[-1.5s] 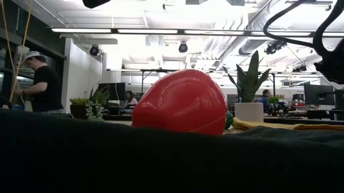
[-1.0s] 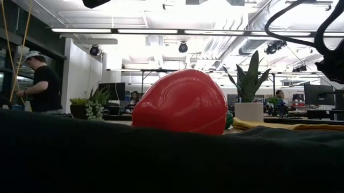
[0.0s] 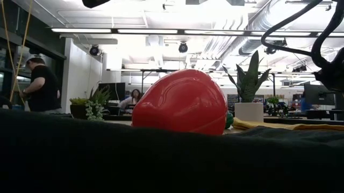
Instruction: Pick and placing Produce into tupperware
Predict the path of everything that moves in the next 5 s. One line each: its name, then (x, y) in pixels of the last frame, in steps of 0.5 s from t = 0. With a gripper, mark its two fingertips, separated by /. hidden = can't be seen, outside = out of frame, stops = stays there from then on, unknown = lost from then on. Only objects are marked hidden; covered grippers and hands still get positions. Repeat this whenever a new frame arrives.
small red toy fruit: hidden hidden hidden (243, 13) (200, 25) (187, 39) (184, 57) hidden hidden hidden hidden
robot's right gripper: outside outside outside (235, 11)/(240, 26) (194, 23)/(198, 33) (182, 36)/(186, 43) (179, 56)/(183, 61) (172, 71)/(176, 75) (173, 90)/(177, 92) (166, 95)/(171, 98) (166, 95)/(172, 99)

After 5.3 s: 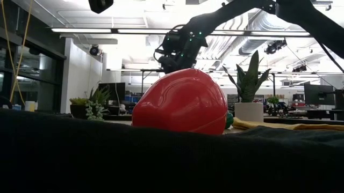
robot's left gripper: outside outside outside outside outside outside outside (100, 1)/(100, 1) (94, 7)/(94, 7) (91, 10)/(91, 9) (90, 11)/(90, 11)
robot's right gripper: (165, 93)/(171, 97) (170, 66)/(173, 72) (186, 65)/(187, 72) (204, 59)/(206, 68) (210, 64)/(211, 68) (207, 74)/(218, 78) (208, 90)/(223, 93) (211, 95)/(233, 96) (205, 110)/(233, 110) (209, 118)/(237, 118) (209, 118)/(235, 119)

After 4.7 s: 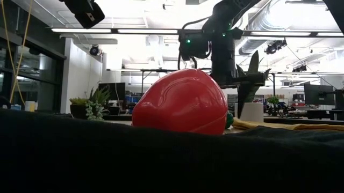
robot's right gripper: (210, 118)/(238, 119) (208, 118)/(234, 119) (208, 119)/(235, 120) (210, 119)/(233, 120) (210, 119)/(233, 119) (210, 119)/(234, 119) (210, 120)/(233, 120) (210, 120)/(233, 120) (212, 120)/(230, 120) (211, 119)/(230, 120) (207, 114)/(226, 115)

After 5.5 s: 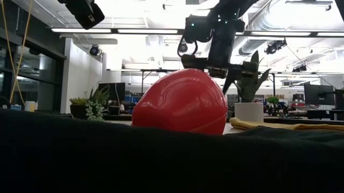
green toy pepper: hidden hidden (162, 63) (154, 45) (152, 24) (157, 19) (163, 25) (170, 36) (176, 52) hidden hidden
robot's left gripper: (90, 14)/(90, 14) (94, 18)/(94, 18) (100, 16)/(100, 16) (100, 16)/(100, 16) (104, 14)/(104, 14) (112, 14)/(112, 13) (112, 14)/(112, 14) stops
robot's right gripper: (202, 96)/(220, 100) (175, 74)/(190, 84) (157, 56)/(167, 69) (150, 37)/(156, 53) (148, 13)/(150, 29) (156, 14)/(158, 26) (162, 19)/(164, 29) (167, 34)/(172, 40) (173, 51)/(179, 56) (171, 56)/(177, 61) (174, 67)/(181, 72)

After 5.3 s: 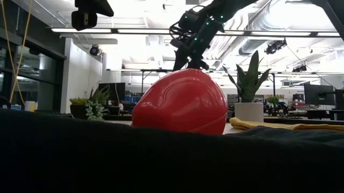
robot's left gripper: (112, 15)/(112, 15) (112, 15)/(112, 15) (110, 18)/(110, 18) (110, 18)/(110, 18) (108, 20)/(108, 20) (108, 20)/(108, 20) (106, 19)/(106, 19) (96, 14)/(96, 14) outside outside outside
robot's right gripper: (173, 74)/(181, 79) (169, 85)/(178, 90) (169, 92)/(177, 96) (170, 92)/(178, 96) (170, 92)/(177, 96) (168, 91)/(177, 96) (164, 88)/(174, 94) (149, 47)/(156, 59) (162, 15)/(163, 34) (206, 14)/(200, 35) (201, 1)/(197, 26)

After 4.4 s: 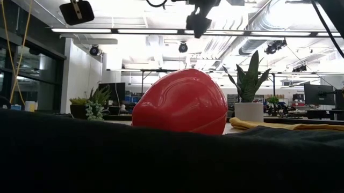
robot's right gripper: (204, 17)/(198, 37) (209, 5)/(203, 29) (175, 12)/(184, 30) (172, 74)/(184, 82) (176, 82)/(191, 88) (192, 68)/(204, 77) (179, 89)/(191, 94) (175, 109)/(184, 111) (171, 111)/(179, 113) (171, 118)/(178, 118) (162, 120)/(168, 120)

